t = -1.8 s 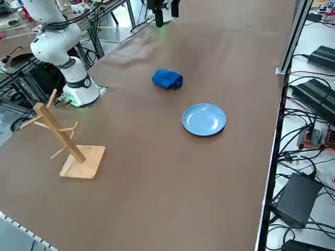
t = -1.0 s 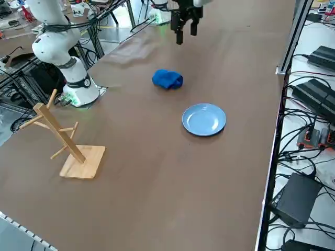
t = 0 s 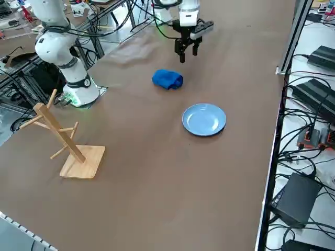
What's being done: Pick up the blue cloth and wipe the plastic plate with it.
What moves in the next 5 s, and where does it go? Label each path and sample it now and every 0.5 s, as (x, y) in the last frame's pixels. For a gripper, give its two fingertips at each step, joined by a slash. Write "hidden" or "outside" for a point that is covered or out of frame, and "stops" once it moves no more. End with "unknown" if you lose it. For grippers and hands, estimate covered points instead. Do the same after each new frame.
blue cloth: (167, 79) (167, 79) (167, 79) (167, 79) (167, 80) (167, 80) (166, 81) (169, 82) (173, 81) (178, 80) (183, 79)
gripper: (182, 62)/(195, 55) (177, 71)/(189, 63) (170, 71)/(181, 63) (166, 73)/(177, 66) (168, 75)/(179, 67) (166, 80)/(176, 72) (164, 84)/(175, 76) (167, 86)/(174, 81) (171, 86)/(173, 84) (174, 88)/(176, 86) (183, 81)/(185, 79)

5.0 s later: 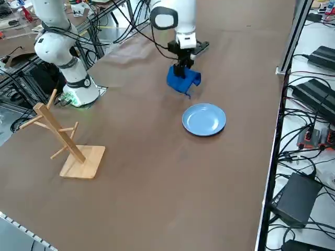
blue cloth: (183, 79) (186, 85) (190, 92) (193, 100) (195, 111) (195, 115) (196, 119) (197, 122) stops
gripper: (183, 81)/(185, 79) (186, 81)/(188, 78) (191, 84)/(193, 82) (193, 109)/(194, 106) (196, 114)/(198, 111) (200, 121)/(201, 118) (198, 130)/(199, 127) (198, 128)/(200, 124) stops

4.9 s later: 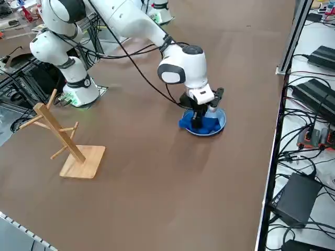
blue cloth: (199, 123) (199, 117) (200, 110) (202, 113) (204, 118) (204, 121) (200, 122) (199, 116) (200, 109) (202, 117) (204, 124)
gripper: (201, 130)/(202, 126) (199, 118)/(200, 115) (200, 112)/(202, 108) (208, 112)/(210, 109) (212, 118)/(213, 115) (206, 130)/(207, 127) (201, 130)/(202, 127) (193, 120)/(195, 117) (201, 114)/(203, 111) (210, 122)/(211, 118) (204, 133)/(205, 129)

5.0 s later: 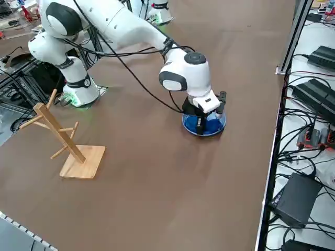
blue cloth: (204, 124) (197, 120) (195, 116) (199, 112) (199, 114) (196, 118) (196, 120) (201, 114) (205, 113) (205, 123) (203, 118)
gripper: (204, 133)/(205, 129) (193, 131)/(194, 127) (193, 120)/(195, 116) (199, 118)/(200, 114) (204, 123)/(205, 120) (199, 131)/(201, 128) (193, 125)/(194, 122) (197, 114)/(198, 111) (209, 119)/(210, 116) (207, 129)/(208, 126) (197, 132)/(199, 129)

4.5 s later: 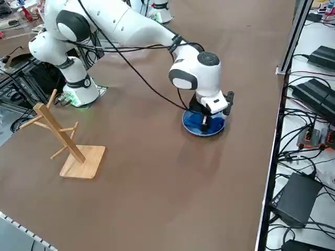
blue cloth: (205, 123) (203, 118) (201, 112) (200, 112) (201, 117) (201, 122) (201, 110) (202, 98) (197, 82) (193, 71) (190, 61)
gripper: (207, 129)/(208, 126) (197, 132)/(199, 129) (198, 121)/(200, 118) (206, 116)/(208, 113) (210, 124)/(212, 120) (202, 127)/(203, 123) (201, 115)/(202, 111) (203, 103)/(205, 100) (198, 86)/(200, 83) (194, 71)/(196, 68) (192, 63)/(194, 60)

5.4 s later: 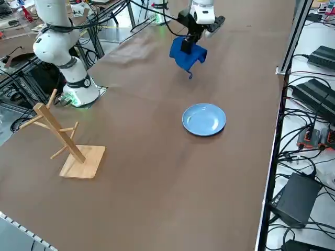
blue cloth: (187, 53) (180, 57) (174, 60) (169, 63) (169, 70) (170, 77) (171, 78) (173, 80) stops
gripper: (187, 56)/(190, 54) (180, 58)/(182, 55) (173, 65)/(175, 63) (168, 65)/(170, 63) (168, 75)/(170, 73) (171, 76)/(176, 72) (178, 71)/(187, 63) (183, 72)/(193, 64) (183, 85)/(192, 75) (181, 77)/(191, 66) (171, 55)/(185, 45)

